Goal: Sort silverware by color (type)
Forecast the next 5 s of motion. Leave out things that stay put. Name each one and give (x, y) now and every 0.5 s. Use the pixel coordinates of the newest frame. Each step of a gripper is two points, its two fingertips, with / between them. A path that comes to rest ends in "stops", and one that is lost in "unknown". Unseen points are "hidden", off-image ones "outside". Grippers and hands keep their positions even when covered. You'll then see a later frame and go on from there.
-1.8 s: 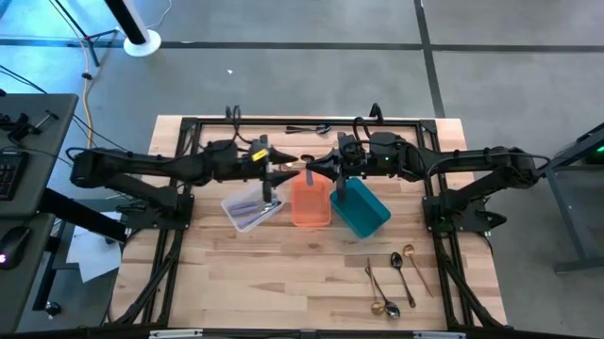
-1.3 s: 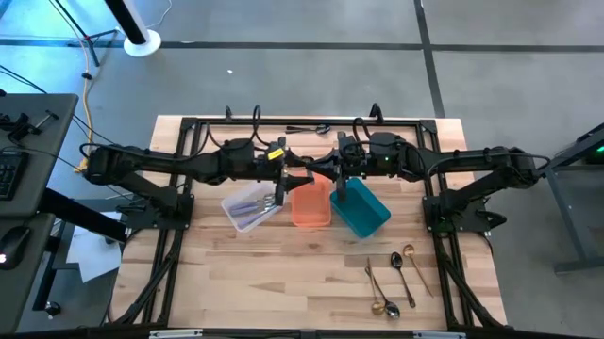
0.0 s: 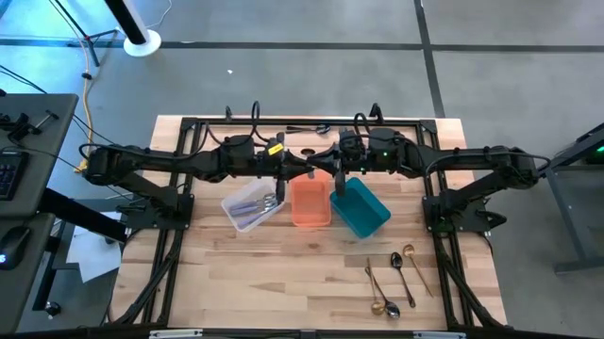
silver spoon with lavender handle: (310, 163) (304, 160) (285, 159) (264, 158) (259, 160) (258, 172) (253, 189) hidden hidden hidden hidden
robot's left gripper: (314, 164)/(314, 165) (312, 162)/(312, 164) (289, 160)/(289, 161) (266, 164)/(266, 165) (264, 162)/(264, 163) (259, 177)/(260, 178) (249, 201)/(249, 201) (248, 206)/(248, 207) (246, 210)/(246, 211) stops
robot's right gripper: (308, 162)/(308, 162) (313, 168)/(315, 155) (338, 160)/(341, 149) (347, 164)/(349, 152) (345, 164)/(347, 153) (345, 164)/(347, 153) (344, 167)/(347, 156) (338, 170)/(341, 159) stops

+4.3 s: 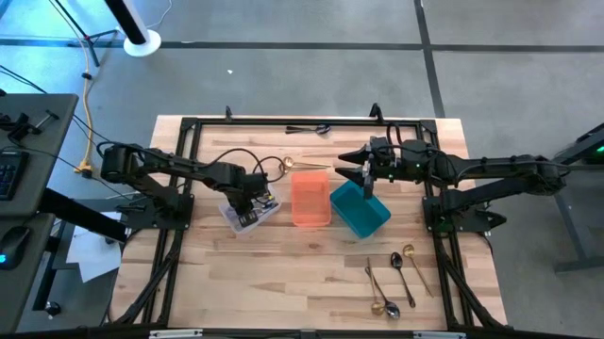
robot's left gripper: (246, 209)/(246, 211) (244, 208)/(246, 213) (243, 209)/(247, 217) (244, 207)/(248, 215) (259, 172)/(262, 180) (253, 135)/(254, 145) (266, 149)/(267, 160) (266, 149)/(267, 160) (265, 147)/(267, 158) (266, 144)/(268, 154) (270, 153)/(276, 155)

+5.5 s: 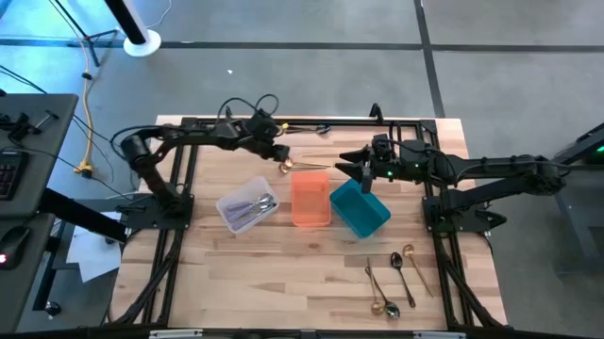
gold spoon: (305, 164) (305, 164) (305, 164) (305, 164) (306, 164) (308, 164) (312, 153) (305, 127) (297, 138) (293, 149) (294, 156)
robot's left gripper: (282, 156)/(288, 158) (283, 154)/(289, 155) (282, 160)/(289, 161) (284, 160)/(290, 161) (287, 162)/(289, 162) (289, 161)/(289, 161) (292, 149)/(292, 149) (285, 116)/(285, 116) (271, 122)/(271, 122) (264, 143)/(264, 143) (265, 147)/(265, 147)

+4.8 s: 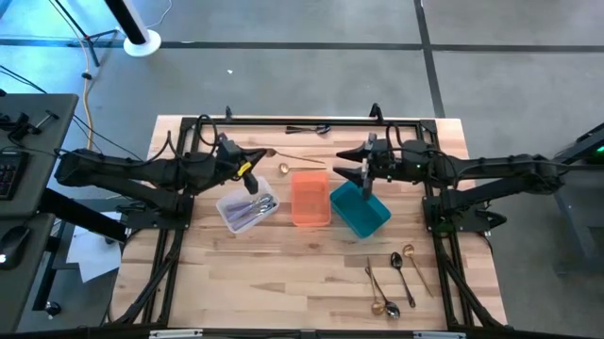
gold spoon: (293, 156) (297, 156) (302, 156) (302, 154) (302, 154) (301, 155) (300, 157) (308, 158) (341, 162) (358, 189) (361, 198)
robot's left gripper: (266, 149)/(266, 149) (265, 147)/(265, 147) (276, 150)/(276, 150) (276, 148)/(276, 148) (276, 148)/(276, 148) (276, 148)/(276, 149) (276, 149)/(281, 156) (263, 149)/(269, 160) (243, 138)/(249, 148) stops
robot's right gripper: (334, 167)/(336, 155) (327, 169)/(330, 157) (319, 164)/(323, 152) (319, 164)/(323, 153) (321, 160)/(322, 156) (322, 158)/(322, 158) (321, 159)/(321, 159) (322, 159)/(322, 159) (362, 162)/(362, 162) (375, 196)/(375, 196) (375, 198)/(375, 198)

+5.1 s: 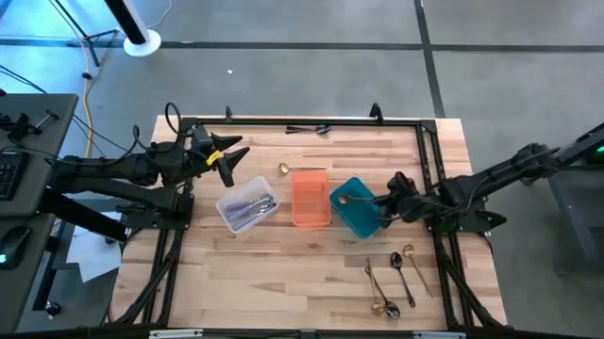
robot's right gripper: (374, 199)/(374, 199) (366, 205)/(366, 205) (366, 215)/(366, 215) (371, 219)/(372, 218) (371, 215)/(372, 215) (375, 215)/(375, 214) stops

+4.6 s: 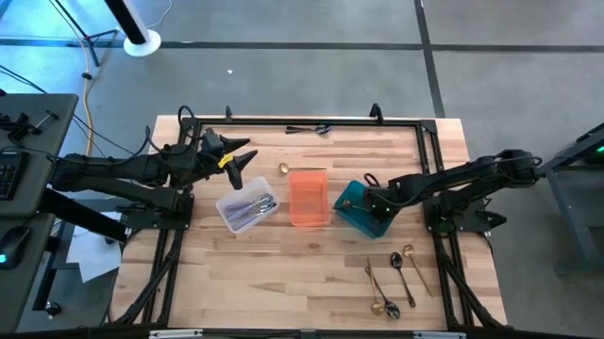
robot's left gripper: (250, 140)/(257, 150) (247, 138)/(253, 148) (242, 140)/(247, 151) (244, 140)/(245, 152) (244, 139)/(246, 151) (249, 139)/(252, 149) (268, 124)/(275, 132) (285, 119)/(292, 123) (287, 131)/(288, 131) stops
robot's right gripper: (374, 218)/(377, 213) (371, 214)/(375, 209) (355, 180)/(357, 175) (350, 164)/(351, 158) (350, 164)/(351, 158) (350, 164)/(351, 158) (350, 163)/(352, 158) (351, 165)/(353, 160) (349, 166)/(351, 161) (348, 158)/(352, 154) (348, 159)/(351, 154)

